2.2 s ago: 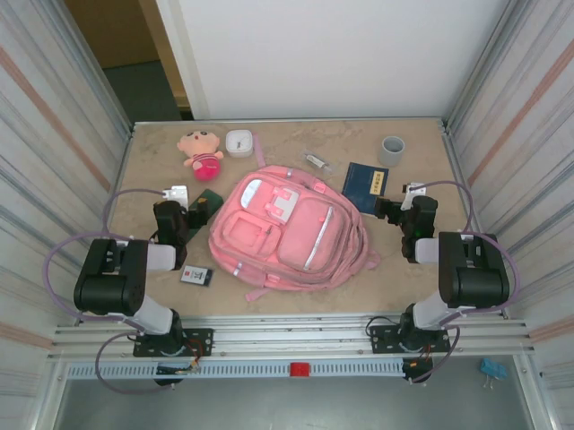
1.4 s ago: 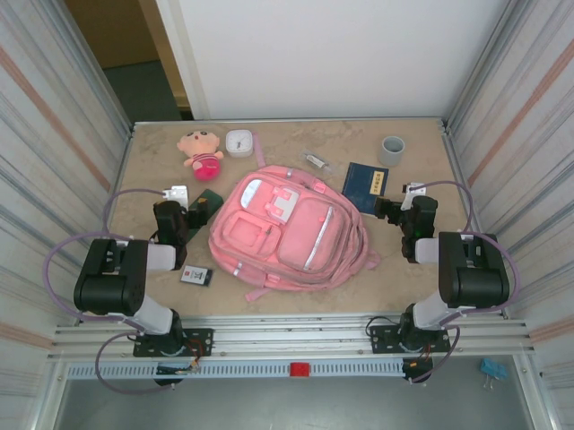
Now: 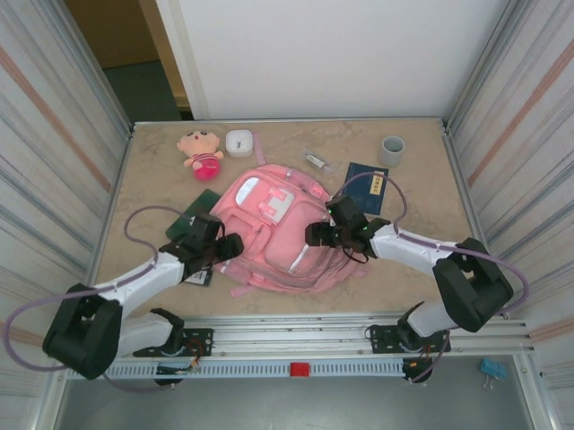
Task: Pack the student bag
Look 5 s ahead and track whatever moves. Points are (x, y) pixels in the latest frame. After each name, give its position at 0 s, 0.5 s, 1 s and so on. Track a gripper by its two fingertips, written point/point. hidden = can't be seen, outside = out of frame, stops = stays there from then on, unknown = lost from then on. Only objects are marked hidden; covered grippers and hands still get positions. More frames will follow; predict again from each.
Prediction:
pink backpack: (287, 230) (285, 227) (284, 227) (279, 228) (282, 228) (275, 227) (268, 225) (266, 225) (262, 234) stops
robot's left gripper: (221, 250)/(240, 243) (226, 218)/(245, 212) (229, 245)/(245, 239) (230, 218)/(246, 212) (228, 215)/(247, 219) (263, 232)/(275, 252) (287, 239)/(290, 265) (280, 239)/(280, 240) (260, 239)/(260, 240) (259, 233)/(259, 234) (258, 227)/(258, 228)
robot's right gripper: (308, 236)/(332, 236) (302, 235)/(327, 238) (319, 232)/(337, 237) (296, 251)/(315, 255) (323, 242)/(339, 250) (299, 254)/(316, 260) (329, 236)/(344, 244) (331, 232)/(345, 237) (318, 222)/(329, 224) (312, 232)/(320, 233) (316, 240)/(319, 240)

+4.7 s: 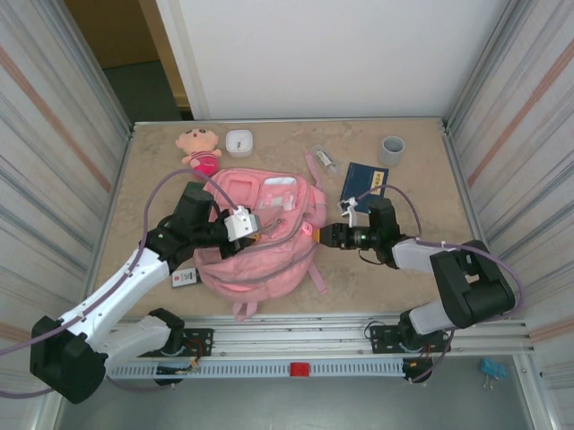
pink backpack: (260, 234) (260, 230) (258, 230) (258, 230) (257, 230) (257, 230) (261, 229) (263, 228) (261, 225) stops
robot's left gripper: (259, 231)/(259, 232) (258, 226)/(259, 227) (255, 224)/(255, 225) (255, 224)/(255, 225) (253, 223)/(254, 224) (253, 222)/(253, 223) (254, 220)/(254, 221) (258, 223)/(258, 224) (265, 210)/(265, 211) (266, 216)/(266, 217) (268, 222)/(268, 223)
robot's right gripper: (313, 236)/(319, 236) (315, 240)/(319, 240) (318, 232)/(328, 234) (313, 231)/(317, 232) (313, 236)/(315, 236) (315, 238)/(316, 238) (318, 234)/(318, 234) (317, 240)/(317, 240) (296, 251)/(296, 252) (292, 247)/(302, 255) (295, 236)/(304, 246)

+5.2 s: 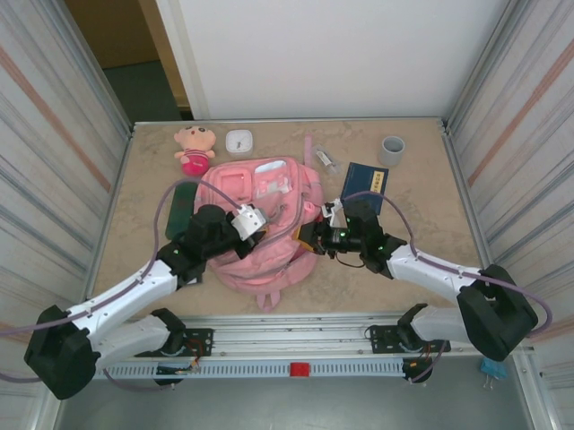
pink backpack: (258, 223) (254, 224) (253, 224) (251, 223) (250, 224) (262, 221) (270, 219) (275, 219) stops
robot's left gripper: (266, 223)/(267, 224) (256, 234)/(268, 243) (261, 268)/(276, 272) (263, 267)/(275, 267) (267, 264)/(268, 264) (257, 266)/(258, 266) (269, 262)/(270, 262) (273, 265)/(273, 265) (246, 259)/(247, 259) (240, 257)/(247, 259) (236, 259)/(244, 259)
robot's right gripper: (293, 236)/(295, 238) (287, 233)/(288, 234) (284, 233)/(284, 233) (277, 232)/(277, 232) (278, 233)/(278, 234) (300, 219)/(301, 220) (293, 241)/(302, 254) (295, 235)/(296, 236) (317, 219)/(326, 226) (298, 252)/(314, 232) (294, 273)/(296, 259)

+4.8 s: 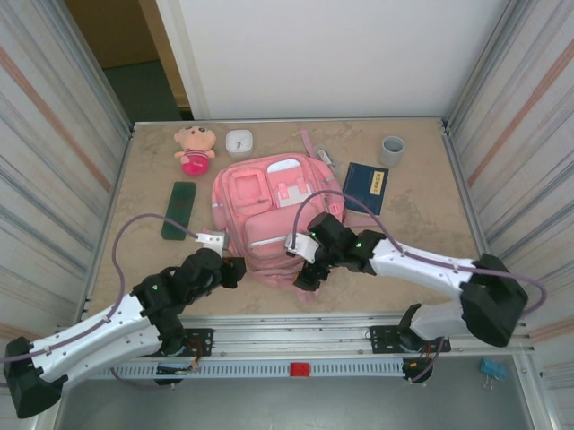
pink backpack: (279, 219) (279, 217) (281, 212) (281, 212) (280, 212) (282, 212) (285, 213) (294, 215) (293, 225) (286, 223) (287, 226)
robot's left gripper: (237, 259)/(244, 259) (240, 259)/(250, 261) (250, 254)/(263, 260) (261, 249)/(274, 253) (264, 246)/(277, 247) (260, 246)/(261, 246) (238, 242)/(238, 242) (234, 223)/(236, 223) (206, 216)/(219, 211) (205, 217)/(218, 211) (227, 221)/(240, 216)
robot's right gripper: (295, 279)/(302, 253) (292, 256)/(292, 255) (298, 237)/(298, 237) (296, 240)/(296, 239) (293, 241)/(293, 240) (297, 236)/(297, 235) (303, 233)/(303, 232) (313, 228)/(313, 228) (292, 255)/(292, 254) (270, 254)/(270, 253) (291, 228)/(298, 218)

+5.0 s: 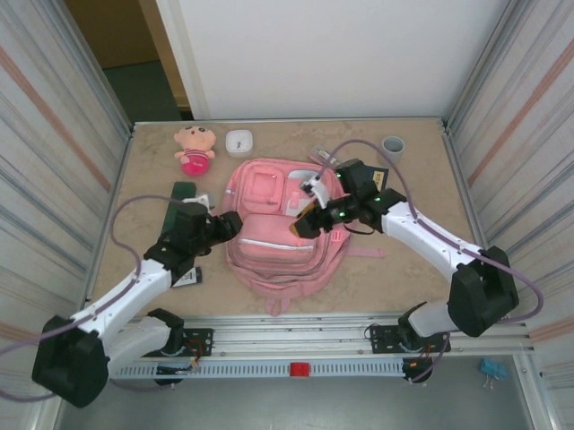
pink backpack: (287, 226) (276, 225) (266, 224) (260, 223) stops
dark blue book: (365, 188) (364, 188) (364, 189) (363, 189) (363, 189) (363, 204) stops
robot's left gripper: (226, 221)/(239, 216) (241, 228)/(253, 223) (217, 234)/(230, 227) (218, 223)/(231, 216) (221, 219)/(234, 213) (225, 221)/(238, 215) (260, 213)/(273, 209) (322, 201)/(333, 199) (340, 209)/(351, 208) (345, 212)/(356, 209) (347, 208)/(357, 204)
robot's right gripper: (290, 229)/(297, 219) (327, 219)/(340, 223) (297, 215)/(309, 218) (305, 194)/(319, 198) (344, 187)/(357, 195) (347, 217)/(361, 225) (366, 220)/(383, 231) (379, 210)/(393, 218) (381, 216)/(386, 219) (381, 216)/(383, 218) (380, 220)/(381, 222)

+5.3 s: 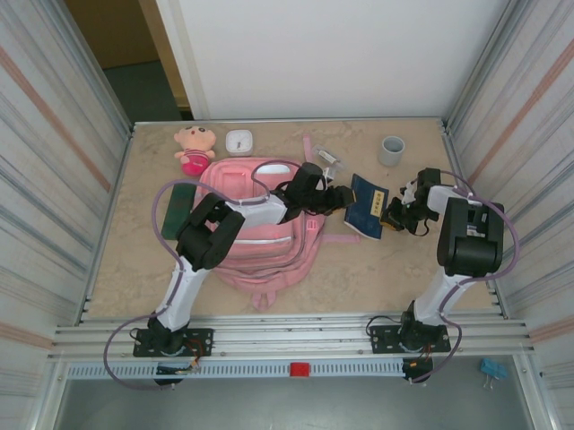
robot's left gripper: (350, 204)/(358, 199) (346, 205)/(355, 201) (338, 215)/(350, 213) (342, 212)/(352, 210) (339, 212)/(352, 212) (339, 214)/(351, 214) (337, 213)/(350, 213) (336, 212)/(349, 212) (340, 215)/(352, 214) (342, 219)/(353, 216) (353, 219)/(361, 216)
robot's right gripper: (380, 221)/(381, 222) (380, 221)/(381, 222) (380, 222)/(381, 222) (379, 221)/(380, 222) (379, 221)/(380, 222) (378, 222)/(379, 222) (378, 223)/(379, 224) (378, 224)/(379, 224) (377, 227)/(378, 227) (379, 227)/(380, 227) (368, 229)/(368, 230)

